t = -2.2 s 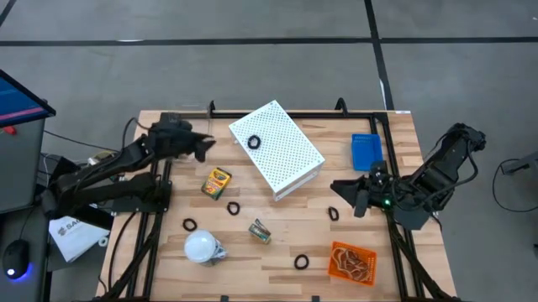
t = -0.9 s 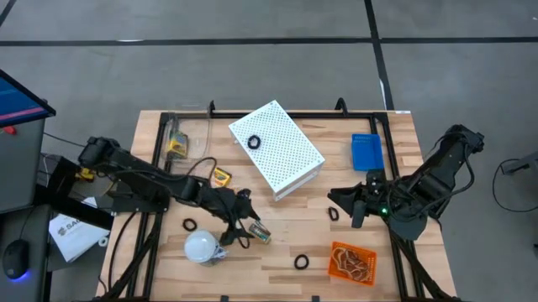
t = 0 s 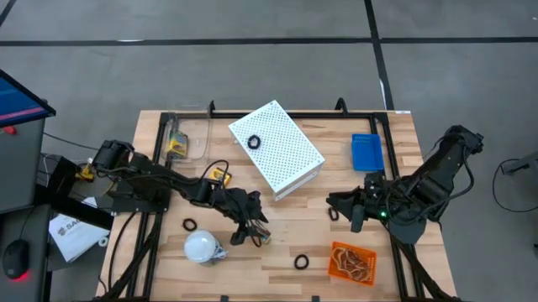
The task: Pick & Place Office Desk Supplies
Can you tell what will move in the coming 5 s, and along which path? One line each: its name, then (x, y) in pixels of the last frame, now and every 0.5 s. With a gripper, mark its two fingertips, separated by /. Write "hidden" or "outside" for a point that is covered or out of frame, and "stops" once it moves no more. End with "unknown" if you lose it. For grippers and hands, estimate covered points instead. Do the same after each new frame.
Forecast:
crayon box with green and blue back: (260, 232) (260, 232) (260, 233) (257, 238) (250, 252) stops
robot's left gripper: (267, 224)/(263, 237) (267, 226)/(263, 237) (268, 226)/(265, 237) (262, 230)/(259, 238) (257, 233)/(253, 242) (265, 220)/(260, 233) (257, 216)/(253, 230) (251, 224)/(243, 239) (263, 231)/(253, 247) (255, 248)/(246, 265) (251, 273)/(244, 292)
robot's right gripper: (327, 199)/(330, 195) (327, 199)/(330, 194) (327, 199)/(330, 195) (327, 199)/(330, 195) (327, 199)/(330, 195) (327, 198)/(330, 194) (317, 220)/(320, 214) (302, 226)/(305, 218) (302, 225)/(305, 217) (308, 226)/(312, 216) (328, 228)/(329, 216)

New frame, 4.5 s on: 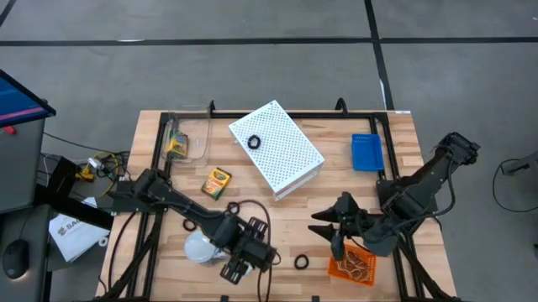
crayon box with green and blue back: (249, 254) (249, 254) (249, 254) (249, 254) (249, 255) (249, 256) (246, 193) (243, 131) (225, 116) (203, 114) (193, 125)
robot's left gripper: (255, 248)/(246, 265) (251, 273)/(244, 292) (249, 265)/(245, 282) (245, 262)/(242, 277) (246, 265)/(245, 269) (255, 263)/(255, 263) (264, 200)/(264, 200) (242, 123)/(242, 123) (207, 85)/(207, 85) (194, 98)/(194, 98) (194, 117)/(194, 117)
robot's right gripper: (308, 226)/(312, 216) (328, 228)/(329, 216) (332, 234)/(333, 223) (333, 234)/(333, 222) (333, 234)/(333, 222) (333, 233)/(333, 222) (331, 225)/(332, 214) (323, 189)/(326, 180) (314, 149)/(320, 143) (314, 138)/(321, 133) (312, 141)/(319, 136)

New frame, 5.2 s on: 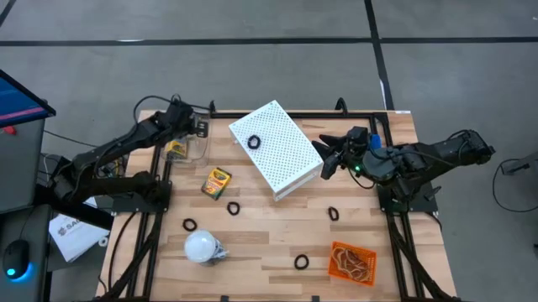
crayon box with green and blue back: (191, 130) (193, 136) (194, 139) (192, 140) (186, 140) stops
robot's left gripper: (193, 122)/(193, 122) (194, 117)/(199, 118) (201, 126)/(205, 126) (193, 133)/(193, 133) (216, 131)/(216, 131) (226, 179)/(226, 182) (215, 181)/(222, 195) (213, 174)/(225, 187) (201, 185)/(217, 196) (206, 183)/(223, 195) (206, 179)/(223, 190)
robot's right gripper: (313, 142)/(319, 136) (312, 144)/(318, 138) (311, 145)/(318, 140) (311, 146)/(317, 140) (311, 146)/(317, 141) (310, 148)/(317, 142) (310, 151)/(317, 145) (310, 155)/(316, 149) stops

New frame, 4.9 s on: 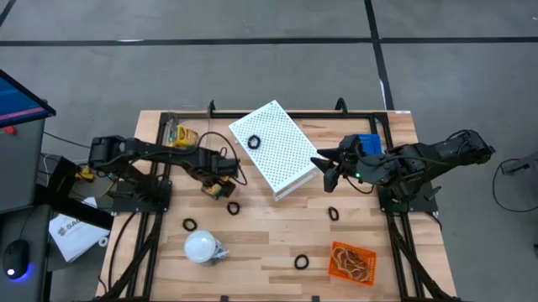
robot's left gripper: (206, 180)/(223, 190) (205, 182)/(221, 192) (206, 181)/(222, 191) (204, 181)/(221, 191) (204, 183)/(220, 192) (204, 184)/(221, 193) (204, 185)/(220, 195) (203, 190)/(219, 202) (212, 186)/(227, 197) stops

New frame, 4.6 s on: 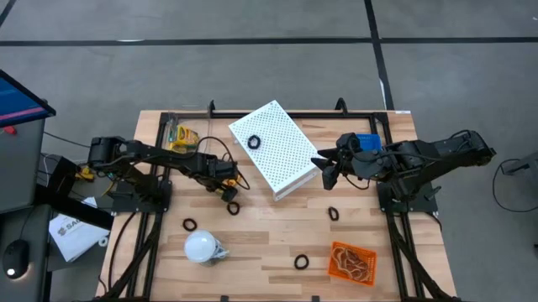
yellow crayon box: (226, 182) (226, 182) (226, 182) (225, 179) (224, 171) (221, 161) (212, 141) (203, 122) (196, 129) (193, 136) (192, 142)
robot's left gripper: (213, 186)/(228, 196) (213, 185)/(229, 196) (214, 186)/(227, 195) (214, 186)/(227, 195) (215, 184)/(228, 191) (211, 176)/(225, 179) (205, 153)/(219, 154) (192, 133)/(208, 137) (180, 136)/(197, 140) (177, 129)/(196, 133) (175, 132)/(193, 136)

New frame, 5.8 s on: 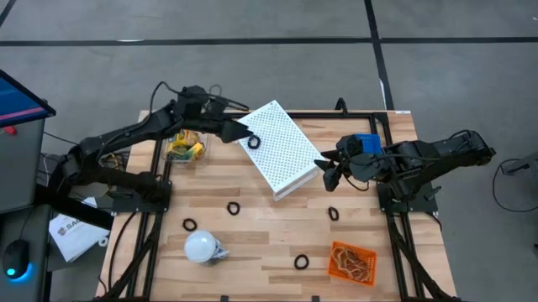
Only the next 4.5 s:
black hair tie: (254, 142) (254, 142) (254, 142) (254, 142) (253, 141) (262, 136) (271, 138) (279, 143) (288, 147) (286, 146)
robot's left gripper: (247, 128)/(252, 133) (246, 129)/(253, 144) (249, 129)/(255, 143) (248, 130)/(253, 141) (249, 133)/(253, 141) (256, 131)/(257, 132) (277, 130)/(277, 130) (281, 136)/(282, 136) (282, 140)/(282, 140) (283, 140)/(283, 140)
robot's right gripper: (315, 161)/(321, 154) (313, 161)/(320, 154) (313, 161)/(319, 155) (313, 161)/(319, 156) (313, 162)/(319, 156) (313, 162)/(319, 156) (307, 153)/(313, 146) (294, 159)/(299, 149) (288, 153)/(296, 141) (287, 151)/(292, 143)

